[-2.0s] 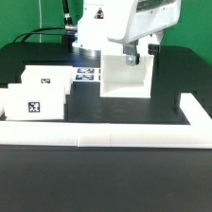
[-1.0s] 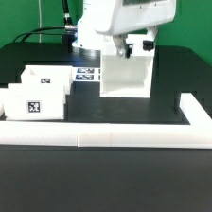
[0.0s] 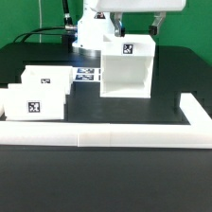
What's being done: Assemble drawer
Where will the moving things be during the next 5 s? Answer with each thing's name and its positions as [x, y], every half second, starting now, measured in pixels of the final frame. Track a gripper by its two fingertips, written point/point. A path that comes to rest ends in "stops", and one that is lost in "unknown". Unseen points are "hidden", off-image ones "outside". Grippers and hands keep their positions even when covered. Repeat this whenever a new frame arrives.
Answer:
white drawer housing: [128, 66] [128, 66] [127, 66] [125, 66] [123, 66] [124, 71] [128, 77] [136, 90] [139, 90] [144, 87] [151, 85]
gripper: [123, 36]/[150, 35] [130, 36]/[159, 36] [131, 40]/[160, 40] [134, 44]/[157, 44] [144, 44]/[147, 44] [145, 44]/[147, 44] [151, 52]/[153, 52] [164, 63]/[166, 63] [166, 63]/[168, 63] [178, 63]/[180, 63] [178, 63]/[180, 63]

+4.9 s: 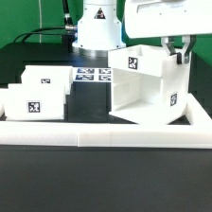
white drawer housing: [150, 86] [154, 83] [162, 87] [168, 92] [170, 94] stops
gripper: [179, 63]/[181, 63] [172, 62]/[173, 62] [176, 66]/[177, 66] [183, 76]/[185, 76] [184, 77]/[187, 78] [179, 75]/[195, 79] [169, 62]/[194, 64] [158, 55]/[190, 54] [133, 47]/[175, 43] [95, 45]/[136, 41] [65, 51]/[105, 47]

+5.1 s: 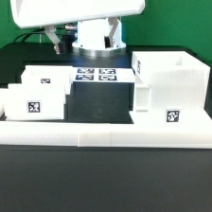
white drawer with knob: [35, 102] [35, 102] [35, 102] [35, 102] [35, 102] [35, 102] [37, 102] [44, 97] [53, 96] [62, 99] [69, 101]
gripper: [65, 51]/[104, 47] [52, 66]/[89, 62] [45, 83]/[80, 81] [44, 96]/[77, 94] [47, 103]/[79, 101] [58, 102]/[68, 102] [62, 102]/[64, 102] [69, 97]/[71, 97] [70, 94]/[72, 94] [75, 95]/[77, 95] [75, 96]/[76, 95]

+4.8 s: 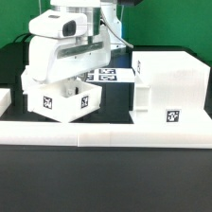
white drawer with knob: [65, 100] [76, 103] [81, 105] [80, 107] [82, 108] [85, 110] [90, 111] [99, 113] [113, 113] [116, 114] [119, 115]
gripper: [73, 95]/[75, 95] [77, 95]/[77, 94] [79, 97]/[80, 97] [82, 99]/[82, 98] [71, 98]/[72, 97] [83, 102]/[83, 102] [87, 104]/[87, 103] [92, 107]/[92, 106] [103, 107]/[103, 106] [104, 107]/[104, 106] [110, 108]/[110, 107]

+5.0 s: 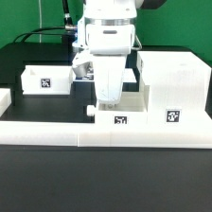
white drawer with knob: [119, 115] [119, 114] [121, 114] [123, 114] [124, 114] [125, 115] [126, 115] stops
gripper: [110, 108]/[110, 107] [109, 107]/[109, 106] [109, 107]/[109, 106] [116, 108]/[116, 107] [117, 109]/[116, 108] [117, 109]/[117, 108] [115, 102]/[115, 90] [91, 75]/[93, 62] [78, 83]/[79, 70] [78, 108]/[77, 89] [97, 113]/[93, 94]

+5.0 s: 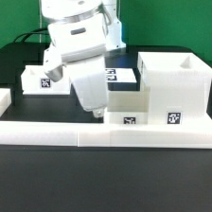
white drawer with knob: [128, 115] [155, 115] [161, 115] [163, 115] stops
gripper: [97, 113]/[93, 94] [127, 113]/[121, 93] [135, 118]/[127, 98] [109, 98]/[104, 80] [85, 61]/[88, 54] [81, 66]/[85, 59] [64, 63]/[83, 58] [52, 65]/[79, 60] [46, 64]/[76, 61] [56, 74]/[84, 70] [55, 77]/[83, 74]

